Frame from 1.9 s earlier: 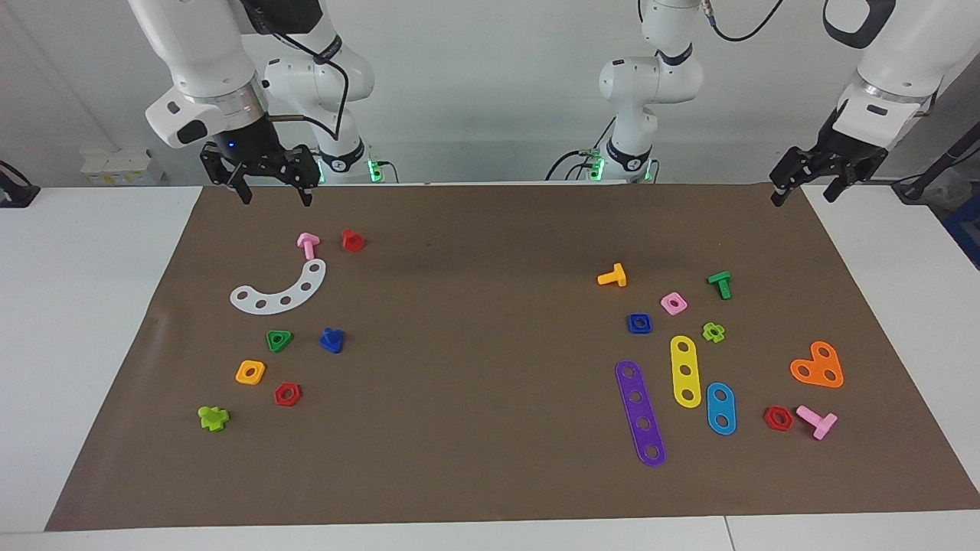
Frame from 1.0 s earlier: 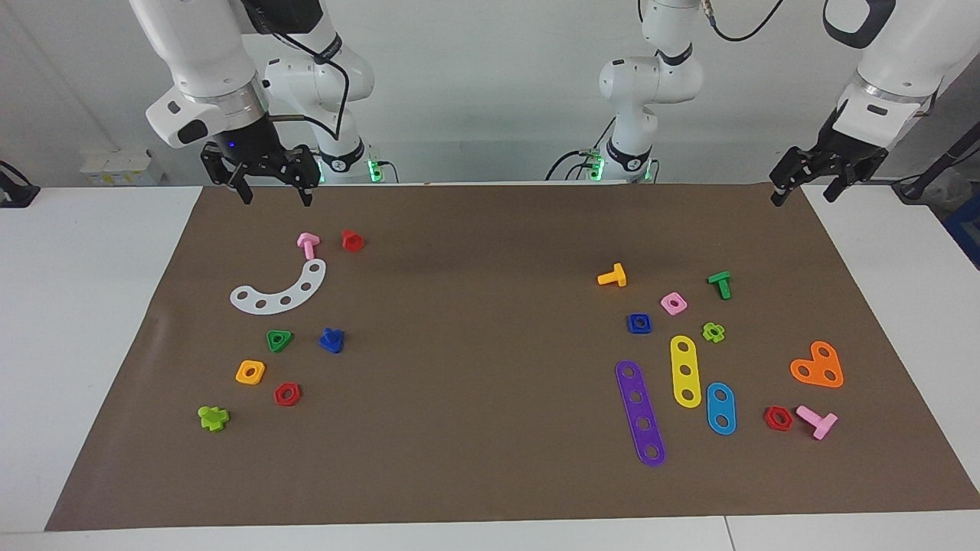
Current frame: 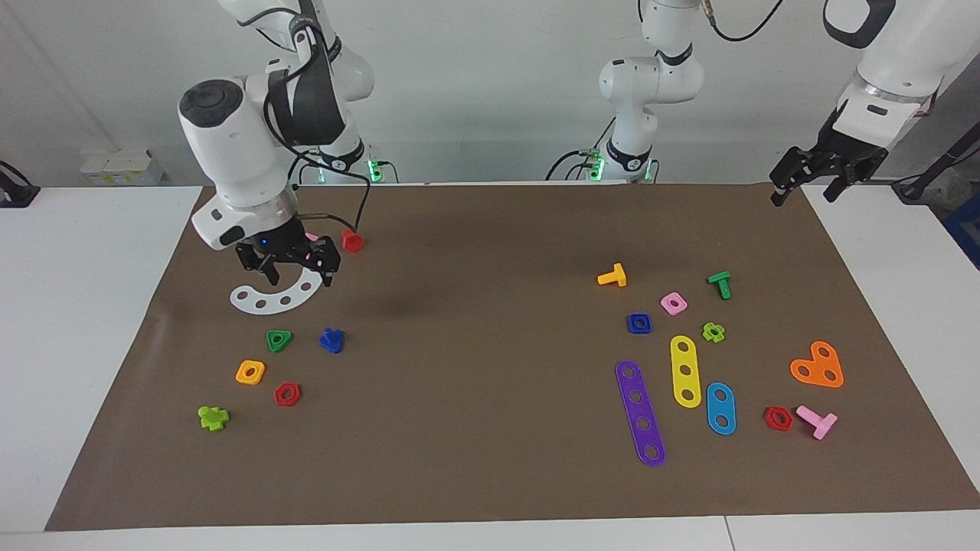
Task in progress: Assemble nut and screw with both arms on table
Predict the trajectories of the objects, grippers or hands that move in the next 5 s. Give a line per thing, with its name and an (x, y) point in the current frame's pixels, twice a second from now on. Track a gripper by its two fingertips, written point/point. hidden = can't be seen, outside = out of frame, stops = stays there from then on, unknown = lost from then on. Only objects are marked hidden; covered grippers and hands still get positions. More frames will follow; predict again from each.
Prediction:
blue triangular-head screw: (331, 340) (331, 340) (331, 340) (331, 340) (331, 340) (333, 340) (376, 330) (436, 317) (472, 314) (484, 317) (484, 317)
robot's left gripper: (781, 201)/(830, 197) (781, 201)/(830, 197) (781, 201)/(830, 197) (781, 201)/(830, 197) (781, 201)/(830, 197) (780, 201)/(829, 197) (765, 205)/(816, 202) (685, 280)/(732, 283) (646, 324)/(687, 328) (632, 329)/(668, 336) (627, 327)/(662, 335)
robot's right gripper: (276, 279)/(325, 280) (295, 319)/(339, 319) (303, 334)/(343, 334) (308, 336)/(342, 335) (311, 338)/(339, 337) (323, 338)/(334, 338) (357, 329)/(367, 329) (434, 310)/(443, 310) (472, 314)/(481, 315) (470, 312)/(498, 316) (423, 298)/(467, 307)

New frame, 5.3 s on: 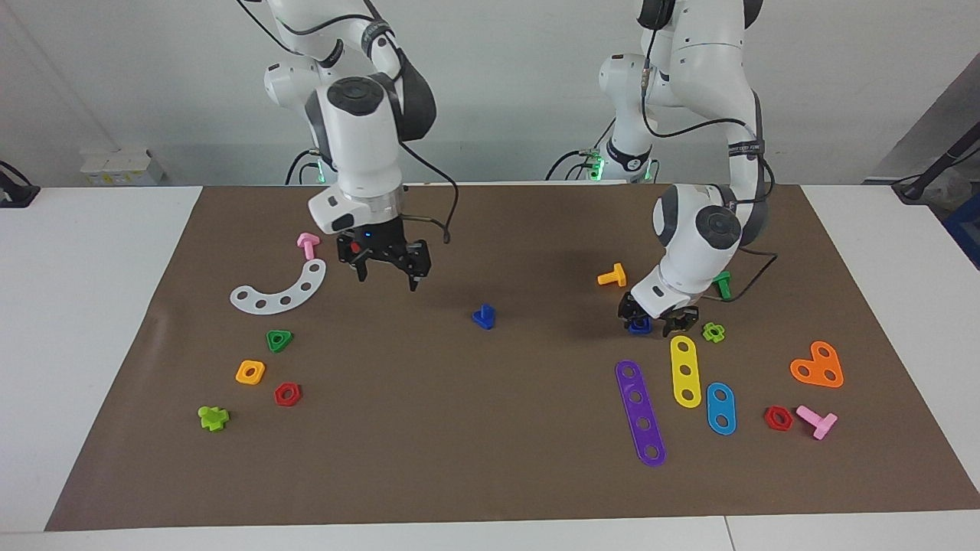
blue square nut: (639, 323) (639, 323) (639, 323) (631, 322) (593, 317) (516, 309) (486, 308) stops
robot's left gripper: (627, 325)/(663, 333) (623, 323)/(656, 330) (626, 323)/(650, 328) (629, 323)/(649, 327) (581, 317)/(602, 318) (497, 307)/(518, 307) (471, 307)/(492, 308) (475, 312)/(495, 312) (476, 309)/(496, 309) (479, 310)/(499, 309) (473, 307)/(509, 306)
robot's right gripper: (363, 279)/(410, 288) (265, 242)/(316, 250) (216, 201)/(273, 208) (226, 207)/(283, 210) (223, 207)/(281, 210) (215, 209)/(273, 212) (207, 202)/(265, 205) (218, 205)/(274, 207) stops

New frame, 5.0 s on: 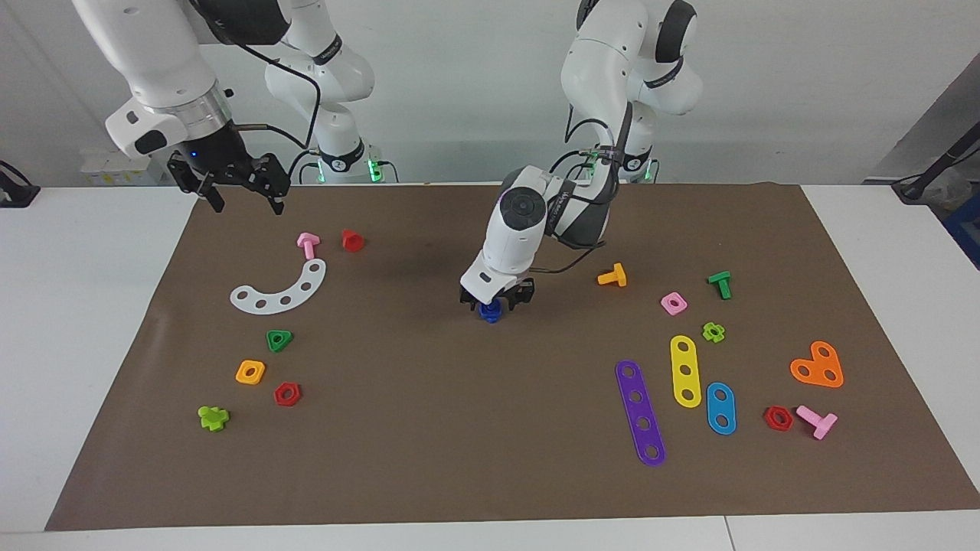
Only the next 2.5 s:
robot's left gripper: (472, 308)/(506, 308) (573, 318)/(617, 311) (742, 269)/(784, 264) (753, 223)/(799, 217) (770, 233)/(819, 227) (769, 231)/(819, 228)

